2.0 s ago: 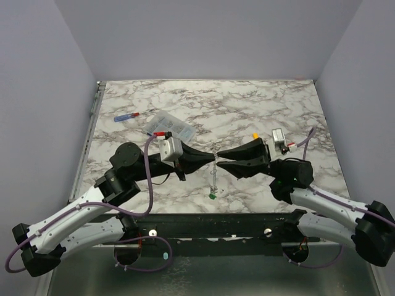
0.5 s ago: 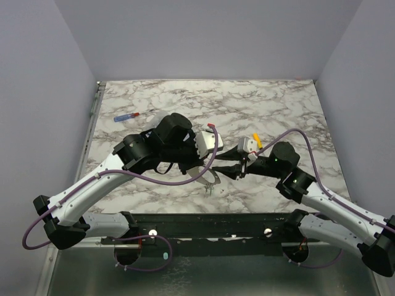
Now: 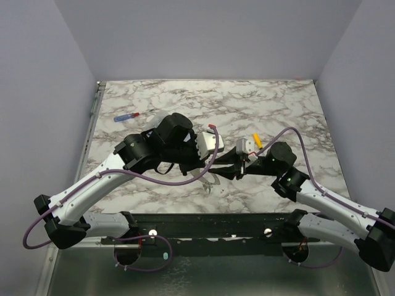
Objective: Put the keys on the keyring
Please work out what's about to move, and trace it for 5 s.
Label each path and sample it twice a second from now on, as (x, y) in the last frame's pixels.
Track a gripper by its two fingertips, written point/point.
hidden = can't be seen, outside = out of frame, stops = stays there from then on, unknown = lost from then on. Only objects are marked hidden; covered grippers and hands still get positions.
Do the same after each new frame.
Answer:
large metal keyring plate: (206, 173) (207, 176) (205, 177) (213, 178) (214, 171) (213, 169) (213, 168) (211, 166) (211, 170) (208, 156) (210, 153)
key with green tag: (209, 190) (214, 196) (207, 195) (218, 195) (218, 194) (217, 193) (215, 190) (205, 184) (213, 195) (207, 182) hidden
key with black tag: (206, 188) (211, 195) (204, 194) (215, 193) (214, 192) (213, 191) (212, 186) (201, 181) (209, 193) (210, 177) hidden
robot's left gripper: (206, 165)/(206, 165) (207, 167)/(207, 167) (207, 168)/(207, 169) (203, 153)/(207, 172) (207, 161)/(211, 174) (207, 155)/(210, 164) (211, 154)/(213, 162) (214, 157)/(214, 158) (213, 155)/(213, 155) (208, 145)/(208, 145) (210, 141)/(210, 141)
robot's right gripper: (208, 170)/(208, 163) (206, 170)/(206, 165) (206, 168)/(206, 168) (213, 166)/(213, 166) (215, 157)/(215, 157) (217, 154)/(217, 154) (216, 156)/(216, 156) (215, 156)/(215, 156) (218, 163)/(217, 149) (214, 161)/(223, 141) (205, 162)/(214, 147)

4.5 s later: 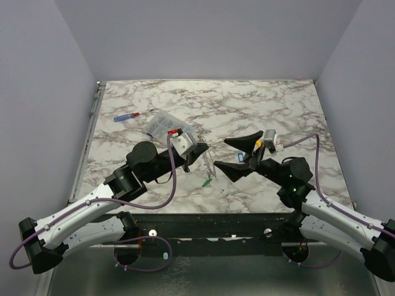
large metal keyring plate: (207, 157) (210, 153) (212, 150) (213, 148) (212, 146) (211, 147) (209, 149) (209, 146) (208, 144) (207, 144) (204, 150)
key with green tag: (207, 182) hidden hidden hidden hidden (209, 167) (209, 171) (214, 168) (216, 168) (215, 169) (209, 172)
key with black tag: (210, 177) hidden hidden hidden hidden (206, 165) (205, 171) (211, 167) (214, 167) (211, 167) (205, 171)
robot's left gripper: (208, 146)/(208, 146) (210, 141)/(210, 141) (213, 135)/(213, 135) (214, 133)/(214, 133) (213, 134)/(213, 134) (212, 133)/(212, 133) (212, 134)/(212, 134) (211, 134)/(211, 134) (207, 131)/(207, 131) (207, 133)/(207, 133) (207, 136)/(207, 136)
robot's right gripper: (215, 161)/(224, 140) (205, 163)/(214, 147) (205, 159)/(212, 147) (203, 157)/(208, 148) (198, 158)/(205, 146) (200, 154)/(201, 152) (201, 153)/(201, 153) (204, 151)/(204, 151) (204, 149)/(204, 149) (205, 149)/(205, 149) (203, 154)/(207, 147)

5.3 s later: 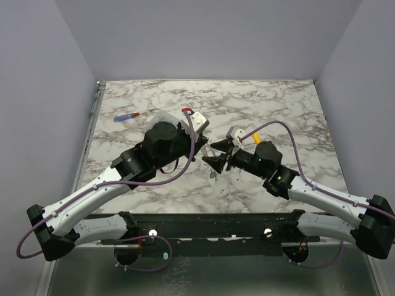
large metal keyring plate: (208, 153) (206, 154) (209, 156) (212, 158) (214, 161) (215, 163) (217, 161) (219, 166) stops
key with green tag: (215, 176) (206, 174) (211, 176) (216, 179) (219, 182) (222, 183) (223, 175) (223, 186) (228, 188) (222, 192) (226, 187)
key with black tag: (212, 175) (201, 173) (208, 175) (214, 176) (215, 180) (217, 181) (219, 174) (216, 185) (224, 186) (219, 191) (220, 187)
robot's left gripper: (207, 139)/(207, 139) (208, 140)/(208, 140) (211, 142)/(211, 142) (215, 145)/(215, 145) (217, 145)/(217, 145) (219, 147)/(219, 147) (221, 149)/(221, 149) (222, 154)/(222, 154) (223, 157)/(223, 157) stops
robot's right gripper: (202, 158)/(210, 145) (205, 162)/(215, 144) (205, 164)/(214, 144) (206, 165)/(212, 147) (210, 160)/(218, 144) (213, 156)/(222, 142) (213, 151)/(219, 142) (213, 157)/(215, 151) (213, 159)/(215, 154) (213, 163)/(216, 153) (214, 160)/(215, 158)

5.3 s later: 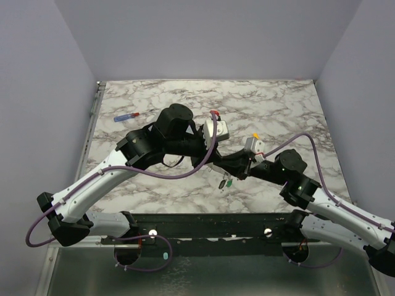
large metal keyring plate: (220, 166) (219, 171) (219, 178) (219, 180) (219, 179) (219, 176) (221, 173) (224, 168) (221, 166) (215, 163) (205, 159)
key with green tag: (229, 182) (227, 184) (226, 193) (226, 195) (227, 196) (229, 194) (229, 191) (225, 186) (222, 180) (218, 176) (208, 168)
key with black tag: (222, 184) (223, 184) (220, 194) (220, 197) (221, 198) (222, 197) (222, 193) (220, 187) (218, 180) (213, 177) (205, 168)
robot's left gripper: (222, 158)/(222, 158) (220, 144)/(224, 159) (210, 156)/(211, 179) (217, 162)/(217, 176) (218, 164)/(218, 173) (219, 167)/(219, 168) (220, 166)/(220, 166) (219, 164)/(219, 164) (220, 163)/(220, 163) (219, 160)/(219, 160) (211, 154)/(211, 154)
robot's right gripper: (214, 160)/(215, 158) (214, 164)/(215, 163) (215, 174)/(215, 172) (213, 174)/(213, 173) (213, 173)/(213, 171) (213, 171)/(213, 170) (213, 173)/(214, 166) (215, 177)/(217, 157) (220, 172)/(226, 152) (237, 152)/(251, 141) (236, 143)/(259, 137)

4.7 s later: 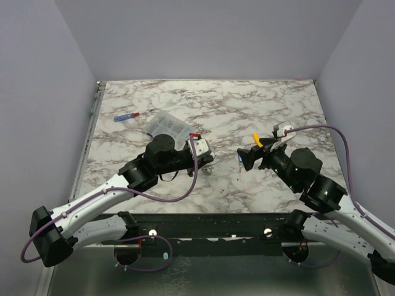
robot's left gripper: (214, 158)/(214, 159) (210, 152)/(210, 152) stops
robot's right gripper: (239, 148)/(260, 139) (245, 137)/(269, 135) (250, 142)/(268, 146) (245, 151)/(258, 153) (244, 154)/(254, 155) (244, 155)/(253, 156) (243, 155)/(251, 155) stops

